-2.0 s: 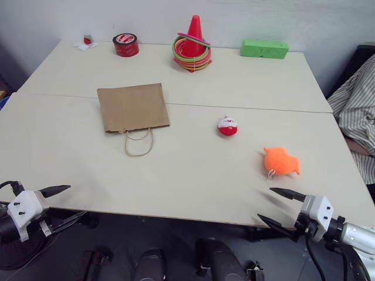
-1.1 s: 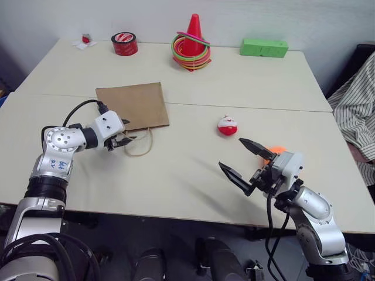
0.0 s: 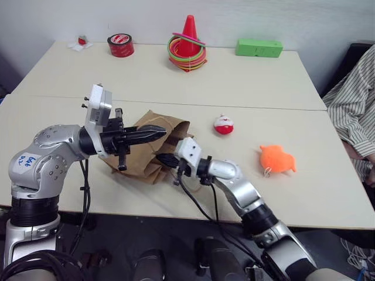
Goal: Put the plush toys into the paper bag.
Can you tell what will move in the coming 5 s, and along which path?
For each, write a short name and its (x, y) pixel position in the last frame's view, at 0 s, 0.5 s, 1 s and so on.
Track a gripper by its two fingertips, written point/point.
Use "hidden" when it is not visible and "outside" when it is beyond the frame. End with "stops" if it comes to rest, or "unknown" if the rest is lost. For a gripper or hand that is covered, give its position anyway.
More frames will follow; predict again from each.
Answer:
brown paper bag: (146, 148) (144, 152) (148, 150) (152, 150) (149, 152) (153, 152) (150, 157) (146, 165) (143, 169) (142, 165) (140, 161)
orange plush toy: (277, 160) (277, 160) (279, 160) (280, 161) (272, 158) (272, 158) (232, 161) (180, 167) (148, 170) (149, 168) (149, 164)
red and white Santa plush toy: (223, 125) (223, 125) (225, 126) (227, 126) (219, 126) (223, 127) (222, 126) (220, 125) (219, 124) (218, 124) (214, 124)
left gripper: (166, 130)/(166, 132) (146, 102)/(147, 104) (148, 100)/(149, 102) (160, 111)/(161, 113) (165, 117)/(166, 119) (166, 119)/(167, 122) (168, 122)/(169, 124) (172, 122)/(173, 125) (172, 122)/(173, 124) (164, 118)/(165, 120) (162, 115)/(163, 118)
right gripper: (156, 155)/(155, 157) (157, 161)/(157, 164) (172, 157)/(168, 166) (274, 162)/(253, 180) (311, 172)/(285, 193) (281, 159)/(272, 169) (237, 160)/(233, 168) (181, 165)/(179, 173) (163, 166)/(161, 179) (237, 157)/(224, 173) (251, 118)/(234, 140)

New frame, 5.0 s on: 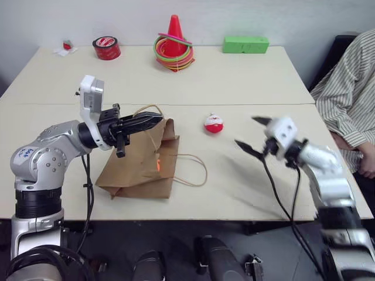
brown paper bag: (140, 161) (141, 160) (137, 161) (132, 163) (127, 165) (126, 165) (132, 167) (149, 163) (172, 138) stops
orange plush toy: (149, 164) hidden (145, 165) (141, 167) (137, 170) (136, 171) (139, 172) (151, 169) (170, 146) (174, 146) (174, 146)
red and white Santa plush toy: (214, 124) (215, 124) (209, 127) (181, 138) (154, 149) (147, 153) (153, 155) (167, 150) (180, 125) stops
left gripper: (162, 115)/(163, 118) (158, 118)/(159, 121) (146, 124)/(147, 127) (145, 128)/(146, 131) (144, 133)/(145, 136) (142, 133)/(143, 136) (144, 128)/(146, 131) (141, 114)/(142, 117) (138, 90)/(139, 92) (124, 101)/(135, 124) (121, 148)/(131, 173)
right gripper: (251, 118)/(234, 140) (215, 117)/(206, 133) (208, 123)/(206, 130) (182, 130)/(180, 143) (157, 138)/(155, 157) (189, 146)/(187, 163) (192, 159)/(191, 167) (207, 153)/(207, 155) (212, 98)/(212, 100) (239, 96)/(238, 98) (220, 160)/(217, 172)

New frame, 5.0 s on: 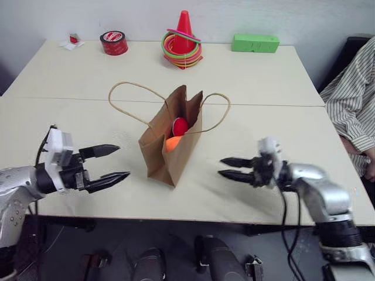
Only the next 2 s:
brown paper bag: (173, 137) (173, 135) (173, 134) (187, 151) (185, 153)
left gripper: (121, 148)/(131, 173) (146, 139)/(171, 160) (151, 139)/(171, 146) (164, 150)/(168, 154) (154, 146)/(156, 160)
right gripper: (220, 160)/(217, 172) (175, 160)/(175, 162) (166, 166)/(166, 167) (240, 175)/(240, 177) (267, 162)/(265, 167)

